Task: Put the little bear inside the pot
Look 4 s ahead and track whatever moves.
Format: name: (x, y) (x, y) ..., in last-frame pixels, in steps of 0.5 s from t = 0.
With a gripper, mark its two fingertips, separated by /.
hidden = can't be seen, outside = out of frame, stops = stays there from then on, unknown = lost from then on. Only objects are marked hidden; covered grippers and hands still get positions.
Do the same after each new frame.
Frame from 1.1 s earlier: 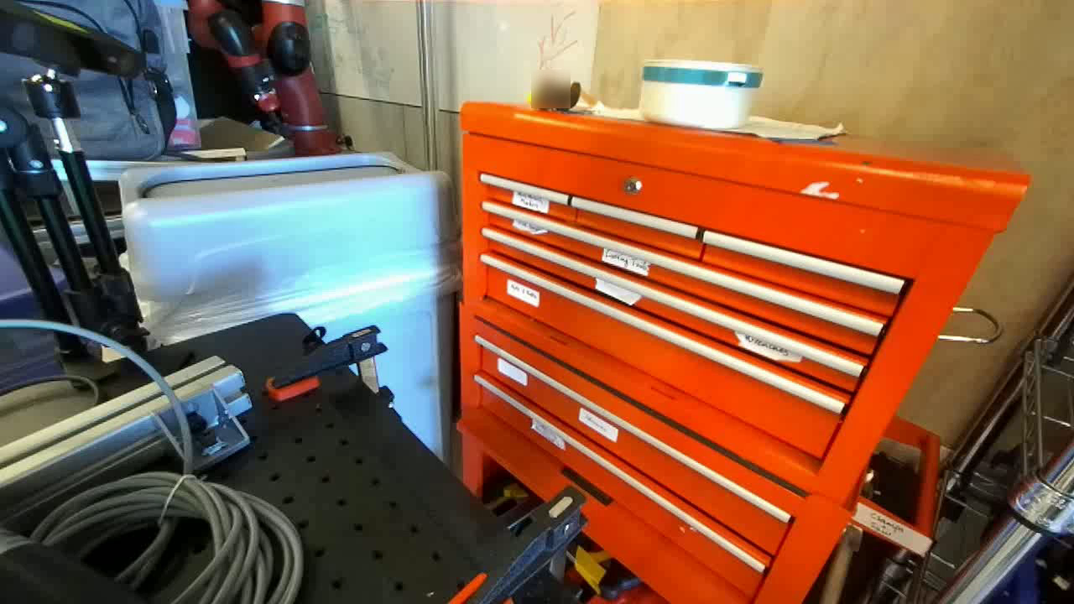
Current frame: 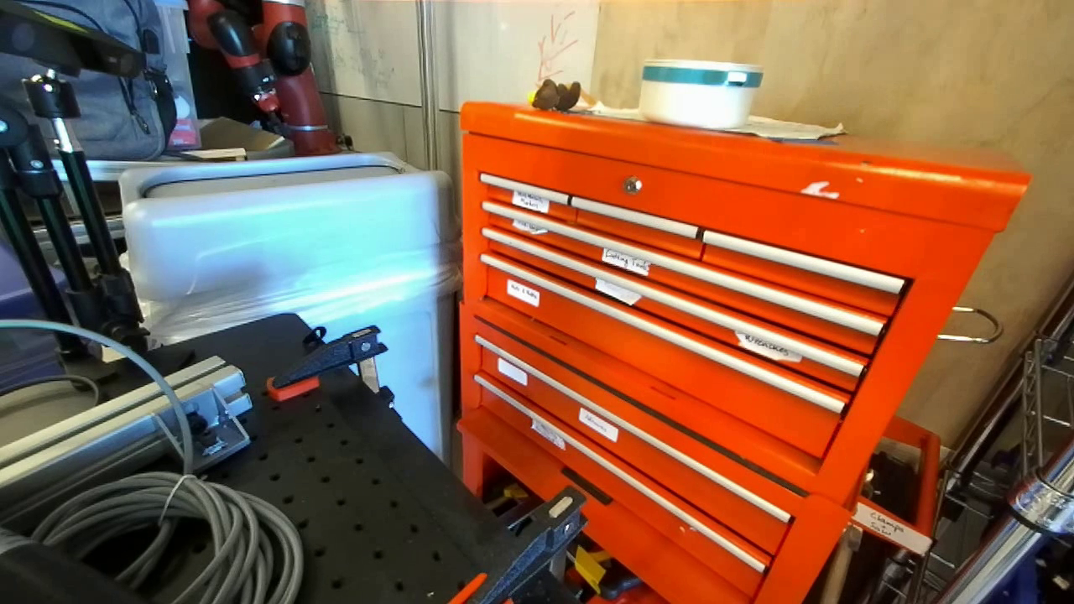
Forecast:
little dark brown toy bear: (557, 96) (557, 96) (557, 96) (557, 96) (561, 82) (566, 64) (613, 34) (672, 30) hidden
black robot gripper: outside (538, 26)/(614, 30) (534, 59)/(594, 59) (529, 81)/(580, 84) (538, 81)/(575, 83) (550, 76)/(572, 76) (600, 51)/(618, 50) (657, 49)/(676, 47) (678, 81)/(697, 80)

